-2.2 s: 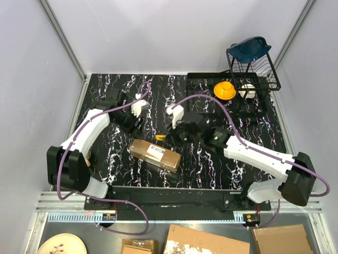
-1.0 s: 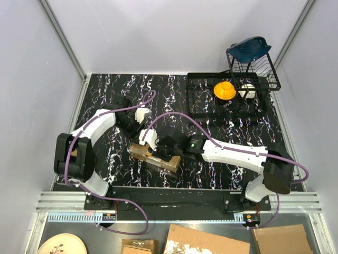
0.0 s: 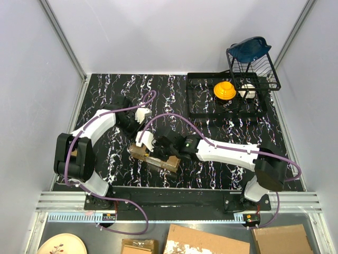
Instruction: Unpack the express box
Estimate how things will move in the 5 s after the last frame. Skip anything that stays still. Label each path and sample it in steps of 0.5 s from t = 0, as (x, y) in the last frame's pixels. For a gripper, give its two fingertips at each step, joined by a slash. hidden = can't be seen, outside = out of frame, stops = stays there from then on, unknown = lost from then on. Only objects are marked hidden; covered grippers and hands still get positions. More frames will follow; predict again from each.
yellow utility knife: (151, 155) (150, 154) (151, 154) (151, 155) (152, 155) (153, 156) (154, 157) (156, 158) (161, 160) (155, 156) (154, 156)
left gripper: (135, 141)/(142, 140) (135, 141)/(142, 140) (135, 141)/(142, 140) (135, 142)/(142, 140) (135, 145)/(142, 143) (135, 148)/(143, 147) stops
right gripper: (150, 152)/(151, 157) (149, 151)/(150, 156) (150, 152)/(151, 156) (150, 153)/(151, 157) (152, 153)/(153, 158) (154, 154)/(154, 159) (156, 155)/(156, 159) (158, 156)/(158, 160) (163, 158)/(163, 162) (158, 155)/(158, 159) (157, 155)/(156, 159)

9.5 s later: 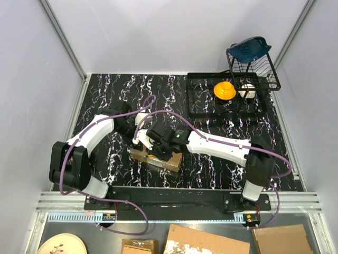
yellow utility knife: (154, 156) (153, 156) (153, 156) (152, 155) (151, 155) (150, 154) (148, 154) stops
left gripper: (136, 150)/(143, 149) (136, 150)/(143, 149) (135, 149)/(143, 148) (134, 149)/(142, 148) (130, 147)/(137, 146) (126, 145)/(133, 144) (122, 144)/(129, 143) (121, 143)/(128, 142) (124, 141)/(130, 140) (127, 141)/(134, 140) (134, 142)/(140, 141)
right gripper: (157, 155)/(156, 159) (156, 155)/(156, 159) (156, 155)/(156, 159) (156, 154)/(155, 159) (154, 154)/(153, 158) (152, 153)/(151, 158) (151, 153)/(150, 157) (151, 153)/(149, 157) (151, 153)/(149, 158) (149, 153)/(147, 157) (149, 153)/(147, 156)

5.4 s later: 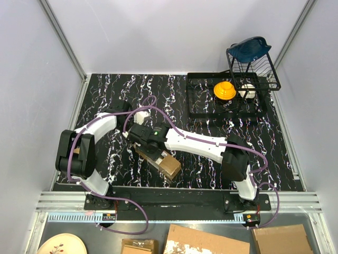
brown cardboard box with white label: (158, 160) (159, 159) (159, 159) (159, 159) (158, 159) (157, 158) (156, 152) (155, 148) stops
yellow utility knife: (147, 152) hidden hidden hidden hidden hidden hidden hidden hidden hidden (163, 151)
left gripper: (137, 143)/(144, 142) (141, 142)/(148, 141) (143, 141)/(150, 140) (144, 141)/(151, 140) (144, 141)/(151, 140) (144, 141)/(151, 139) (136, 141)/(141, 139) (132, 141)/(138, 140) (137, 144)/(143, 139) (142, 150)/(150, 137) (147, 156)/(157, 135)
right gripper: (149, 151)/(146, 155) (148, 150)/(145, 153) (146, 149)/(143, 152) (145, 148)/(142, 151) (145, 148)/(143, 152) (147, 149)/(144, 153) (151, 142)/(149, 145) (160, 133)/(158, 136) (166, 133)/(165, 137) (167, 140)/(166, 144) (167, 147)/(168, 152)

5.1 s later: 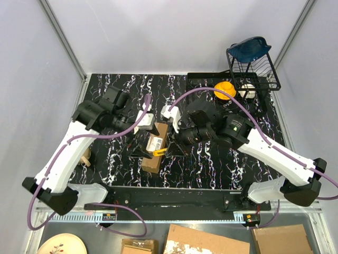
yellow utility knife: (163, 151) (168, 145) (172, 142) (173, 138) (176, 132) (180, 123) (181, 117) (177, 125) (172, 130) hidden (168, 132)
left gripper: (148, 157)/(158, 134) (158, 150)/(161, 146) (159, 148)/(162, 144) (161, 146)/(163, 141) (156, 150)/(160, 146) (149, 155)/(156, 153) (143, 151)/(151, 148) (132, 147)/(141, 143) (134, 160)/(144, 160) (133, 159)/(146, 162) (124, 138)/(138, 137)
right gripper: (167, 149)/(168, 153) (169, 142)/(170, 147) (176, 139)/(175, 149) (171, 135)/(170, 143) (173, 129)/(174, 134) (179, 121)/(180, 125) (181, 115)/(182, 119) (177, 123)/(178, 127) (169, 126)/(171, 129) (165, 123)/(168, 127) (167, 130)/(170, 134)

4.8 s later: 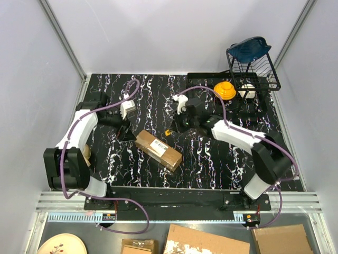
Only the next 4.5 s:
yellow utility knife: (172, 131) (159, 136) (151, 133) (152, 137) (155, 145) (154, 146) (151, 145) stops
left gripper: (121, 140)/(136, 139) (132, 133)/(142, 132) (137, 133)/(145, 132) (136, 134)/(143, 133) (132, 126)/(139, 125) (132, 130)/(140, 129) (132, 132)/(140, 131) (134, 134)/(142, 133) (135, 136)/(143, 135) (136, 137)/(144, 136)
right gripper: (171, 129)/(174, 132) (158, 133)/(161, 137) (150, 131)/(153, 135) (151, 135)/(153, 139) (154, 143)/(156, 147) (153, 144)/(155, 148) (150, 143)/(153, 147) stops

